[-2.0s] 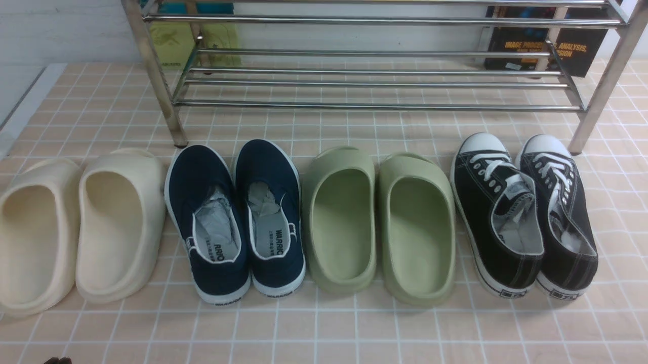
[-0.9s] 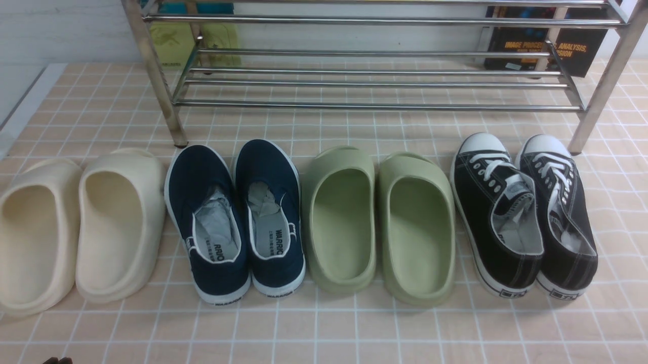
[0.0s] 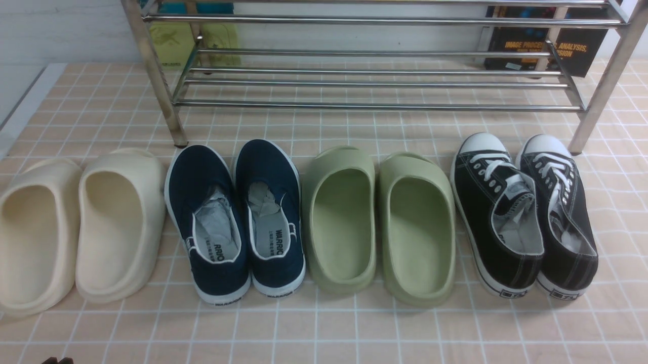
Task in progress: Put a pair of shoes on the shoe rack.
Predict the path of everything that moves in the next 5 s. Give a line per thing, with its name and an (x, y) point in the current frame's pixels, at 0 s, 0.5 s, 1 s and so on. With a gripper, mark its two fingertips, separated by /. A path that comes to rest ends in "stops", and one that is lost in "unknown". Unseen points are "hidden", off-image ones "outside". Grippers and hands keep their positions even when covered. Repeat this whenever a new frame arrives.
black lace-up sneaker: (496, 215) (496, 215) (496, 215) (496, 215) (496, 215) (496, 215) (496, 215) (496, 215) (496, 215) (508, 211) (481, 136)
robot's right gripper: outside outside outside outside (546, 222)/(562, 220) (508, 199)/(520, 201) (470, 236)/(484, 232) (491, 224)/(522, 215) (480, 238)/(494, 235) (495, 225)/(496, 225) (471, 145)/(472, 144)

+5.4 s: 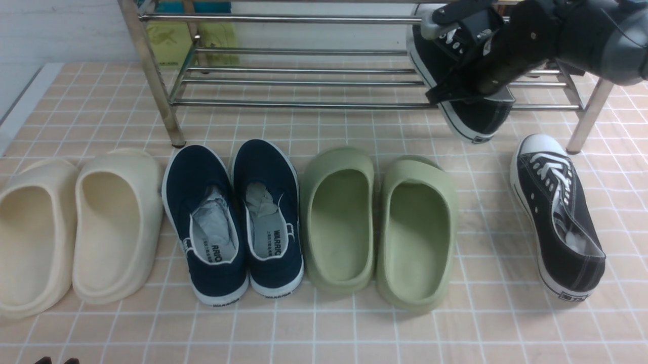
black lace-up sneaker: (559, 218) (559, 218) (559, 218) (560, 218) (561, 217) (548, 163) (534, 109) (526, 78) (526, 81) (531, 81) (534, 79)
robot's right gripper: (453, 95)/(454, 94) (440, 82)/(451, 77) (473, 7)/outside (524, 212)/(562, 209) (543, 233)/(546, 232) (563, 158)/(565, 158) (531, 90)/(532, 90) (508, 78)/(510, 77) (493, 78)/(518, 70) (515, 76)/(540, 69) (507, 86)/(530, 80)

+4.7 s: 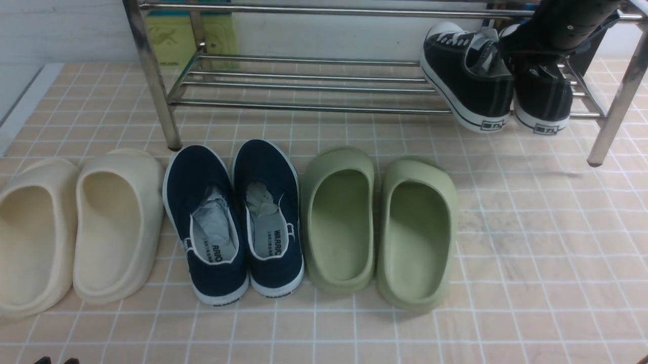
robot's right gripper: (516, 70)/(538, 63) (504, 83)/(534, 76) (507, 79)/(535, 74) (612, 83)/(629, 78) outside outside outside outside outside stops

